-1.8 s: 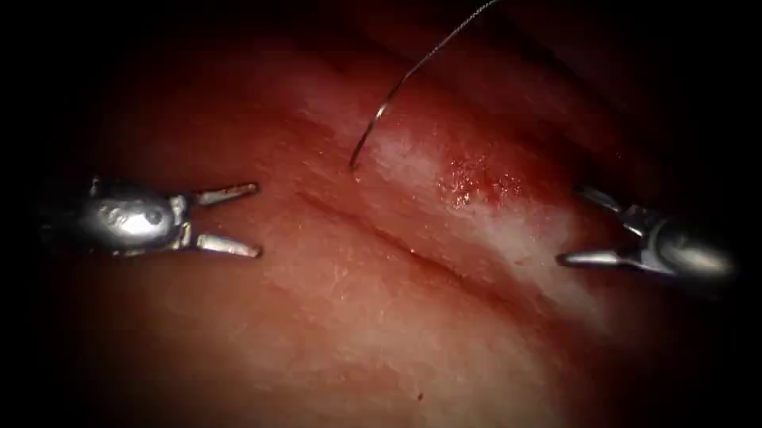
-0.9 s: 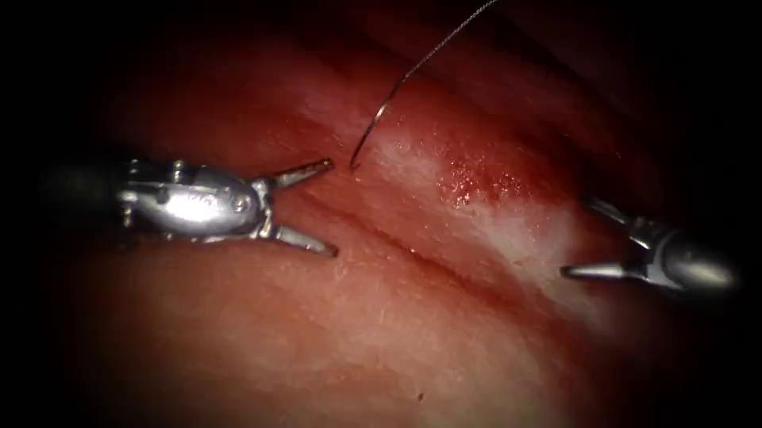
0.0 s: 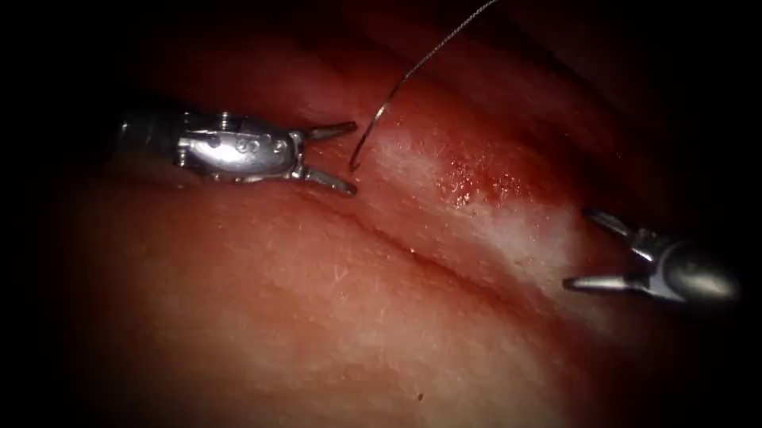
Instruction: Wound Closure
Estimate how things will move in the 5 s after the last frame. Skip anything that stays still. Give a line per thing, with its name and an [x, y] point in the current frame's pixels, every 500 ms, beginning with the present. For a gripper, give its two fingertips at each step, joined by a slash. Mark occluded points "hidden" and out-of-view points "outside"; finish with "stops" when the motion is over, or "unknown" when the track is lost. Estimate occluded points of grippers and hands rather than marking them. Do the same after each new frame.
curved metal suture needle: [376, 119] [376, 119] [369, 115] [361, 111] [348, 113] [361, 174] [356, 210] [363, 216] [370, 222] [373, 231] [380, 227]
gray braided suture thread: [450, 37] [450, 37] [431, 33] [411, 30] [377, 24] [418, 49] [448, 37] [458, 39] [468, 43] [479, 48] [473, 52]
left gripper: [356, 125]/[355, 191] [368, 131]/[363, 188] [366, 140]/[363, 179] [365, 149]/[363, 171] [357, 153]/[358, 170] [368, 237]/[369, 256] [363, 273]/[366, 292] [370, 285]/[372, 304] [376, 296]/[378, 316] [380, 306]/[382, 325] [357, 275]/[368, 353]
right gripper: [585, 213]/[563, 284] [586, 214]/[564, 285] [586, 215]/[564, 286] [586, 215]/[564, 286] [570, 228]/[552, 297] [508, 224]/[498, 258] [476, 208]/[464, 251] [436, 188]/[419, 224] [398, 172]/[378, 202] [368, 172]/[349, 199] [371, 169]/[359, 187]

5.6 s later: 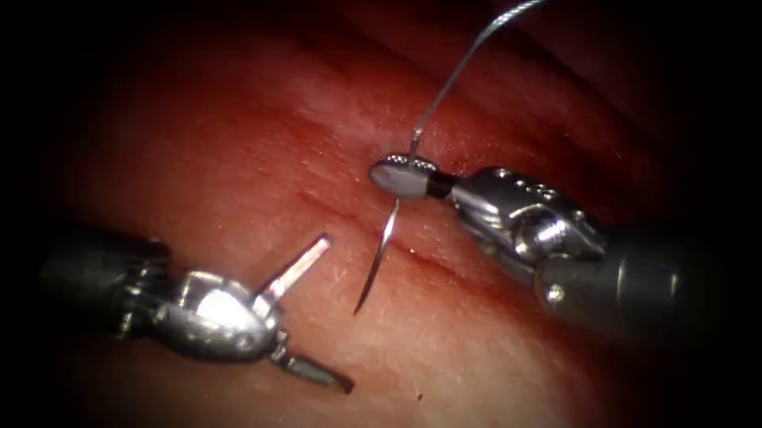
curved metal suture needle: [389, 222] [401, 206] [417, 186] [402, 154] [377, 144] [377, 134] [375, 138] [372, 144] [370, 152] stops
gray braided suture thread: [467, 57] [520, 73] [515, 123] [476, 187] [447, 195] [430, 194] [424, 203] [425, 214] [432, 225] [444, 219] [472, 170]
left gripper: [329, 239]/[351, 388] [301, 211]/[314, 331] [338, 219]/[340, 232] [349, 223]/[351, 232] [353, 249]/[353, 259] [349, 256]/[350, 265] [344, 257]/[344, 266] [340, 256]/[340, 265] stops
right gripper: [375, 164]/[370, 174] [390, 134]/[385, 147] [414, 108]/[405, 122] [393, 82]/[384, 101] [366, 75]/[357, 92] [368, 71]/[359, 87] [365, 77]/[356, 94] [362, 87]/[353, 104] [360, 100]/[351, 116] [360, 107]/[350, 122] [367, 95]/[356, 109]

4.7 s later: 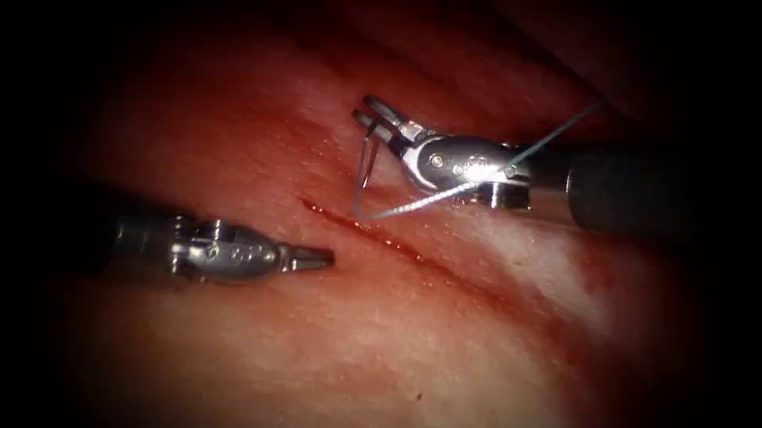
curved metal suture needle: [369, 157] [373, 156] [375, 153] [374, 158] [373, 167] [368, 176] [355, 188] [342, 210] [346, 208] [353, 196] [356, 193]
gray braided suture thread: [460, 189] [481, 157] [495, 115] [485, 96] [475, 87] [469, 80] [450, 65] [452, 118] [423, 95] [387, 36] [394, 38]
left gripper: [333, 253]/[333, 263] [339, 251]/[339, 260] [343, 247]/[343, 257] [339, 247]/[339, 255] [335, 245]/[335, 254] [330, 243]/[330, 253] [321, 243]/[321, 251] [315, 241]/[315, 250] [313, 238]/[313, 246] stops
right gripper: [364, 99]/[354, 113] [369, 93]/[358, 107] [374, 88]/[362, 101] [372, 98]/[360, 111] [372, 112]/[361, 125] [366, 124]/[355, 137] [355, 139]/[345, 151] [345, 156]/[324, 176] [352, 149]/[320, 185] [372, 117]/[336, 158] [377, 109]/[347, 140]

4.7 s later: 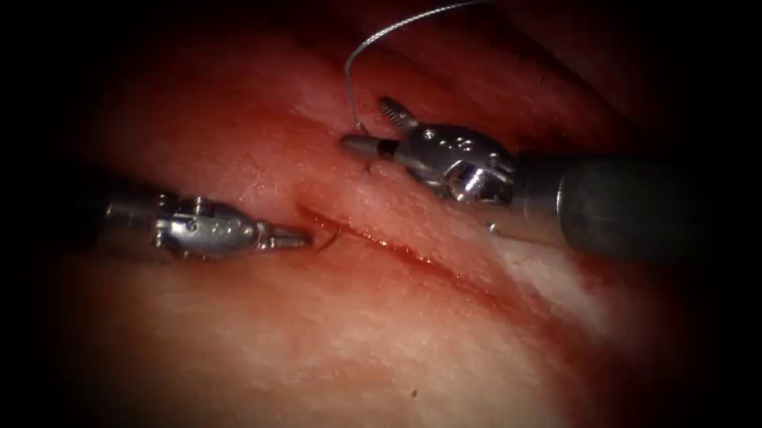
curved metal suture needle: [355, 194] [357, 192] [355, 195] [338, 220] [349, 207] [356, 200] [356, 200] [347, 212] [329, 241] [312, 275] [346, 207]
gray braided suture thread: [381, 33] [402, 42] [419, 53] [418, 71] [412, 58] [416, 59] [416, 59] [409, 87] [414, 119] [463, 101] [455, 108]
left gripper: [312, 234]/[312, 244] [312, 234]/[312, 244] [312, 234]/[312, 244] [312, 237]/[312, 245] [295, 227]/[294, 244] [323, 225]/[314, 279] [339, 228]/[331, 275] [340, 236]/[332, 268] [323, 257]/[315, 275] [297, 299]/[291, 318] [340, 246]/[339, 266]
right gripper: [382, 101]/[342, 143] [373, 114]/[350, 138] [362, 131]/[354, 141] [346, 163]/[339, 174] [392, 122]/[368, 163] [412, 108]/[391, 149] [409, 112]/[386, 152] [407, 113]/[385, 154] [406, 116]/[384, 156] [404, 124]/[384, 164] [416, 132]/[397, 164]

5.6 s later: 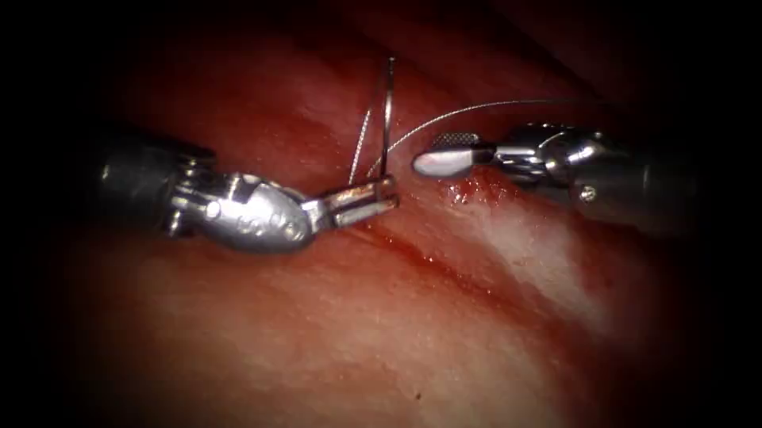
curved metal suture needle: [387, 125] [398, 136] [406, 146] [415, 154] [422, 155] [412, 165] [402, 174] [394, 184] [390, 192] [375, 186] [368, 179]
gray braided suture thread: [446, 115] [443, 116] [441, 117] [442, 116] [443, 116] [437, 117] [431, 119] [428, 118] [436, 117] [441, 120] [446, 124]
left gripper: [393, 182]/[398, 203] [400, 194]/[404, 215] [407, 206]/[411, 225] [404, 202]/[411, 245] [364, 166]/[385, 292] [357, 187]/[369, 267] [351, 208]/[354, 242] [351, 222]/[348, 228] [347, 225]/[343, 232] [339, 231]/[331, 240] [327, 237]/[319, 249]
right gripper: [431, 141]/[413, 164] [424, 134]/[410, 153] [413, 128]/[401, 146] [395, 129]/[389, 138] [401, 125]/[397, 134] [393, 127]/[389, 137] [386, 129]/[381, 140] [378, 131]/[373, 144] [377, 129]/[372, 142] [367, 123]/[362, 136] [361, 116]/[353, 131]

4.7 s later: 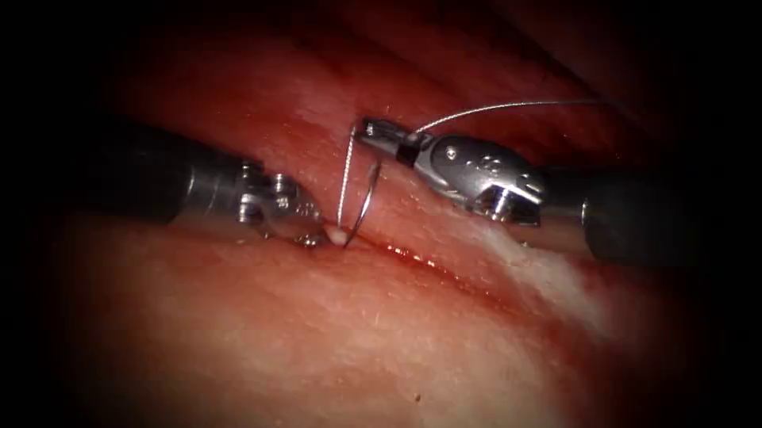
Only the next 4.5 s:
curved metal suture needle: [368, 182] [368, 177] [361, 186] [356, 195] [353, 198] [351, 196] stops
gray braided suture thread: [442, 121] [449, 126] [443, 132] [438, 137] [437, 138] [437, 134] [435, 133] [431, 132] [433, 128] [436, 125]
left gripper: [337, 233]/[327, 244] [320, 240]/[313, 252] [322, 247]/[315, 256] [322, 253]/[316, 260] [319, 258]/[313, 266] [316, 267]/[313, 277] [312, 282]/[310, 292] [309, 291]/[306, 299] stops
right gripper: [362, 121]/[356, 133] [361, 113]/[351, 130] [353, 129]/[345, 146] [346, 143]/[338, 161] [341, 149]/[333, 168] [336, 150]/[330, 169] [341, 147]/[334, 166] [336, 156]/[327, 174] stops

